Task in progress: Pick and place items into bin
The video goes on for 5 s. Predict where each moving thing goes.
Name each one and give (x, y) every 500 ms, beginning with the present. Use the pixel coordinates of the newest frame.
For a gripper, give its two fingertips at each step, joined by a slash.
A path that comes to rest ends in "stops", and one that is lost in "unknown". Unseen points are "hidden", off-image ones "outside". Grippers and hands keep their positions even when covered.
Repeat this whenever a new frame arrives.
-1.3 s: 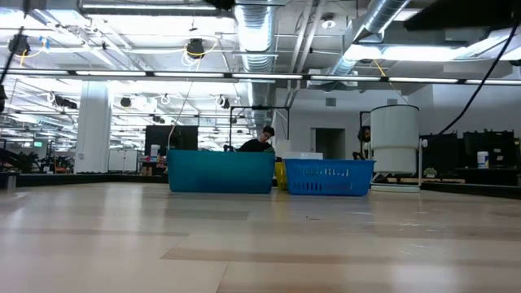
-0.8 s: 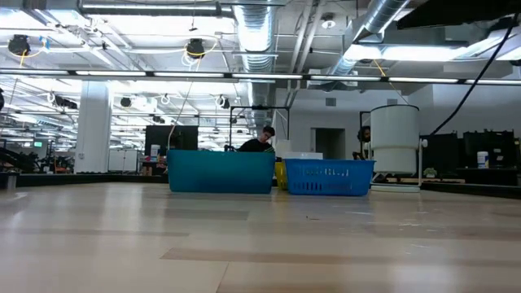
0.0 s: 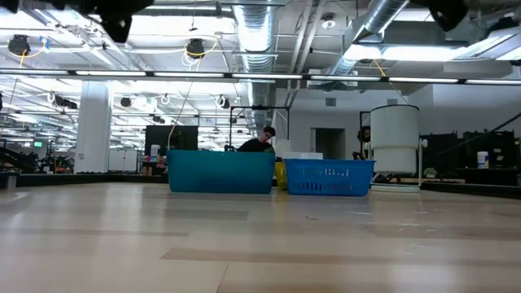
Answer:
robot's left gripper: outside (132, 19)/(123, 5) (131, 43)/(122, 31) (135, 54)/(127, 44) (138, 70)/(132, 60) stops
robot's right gripper: outside outside/(441, 26) (445, 5)/(421, 31) (431, 40)/(410, 64) (431, 55)/(409, 77) stops

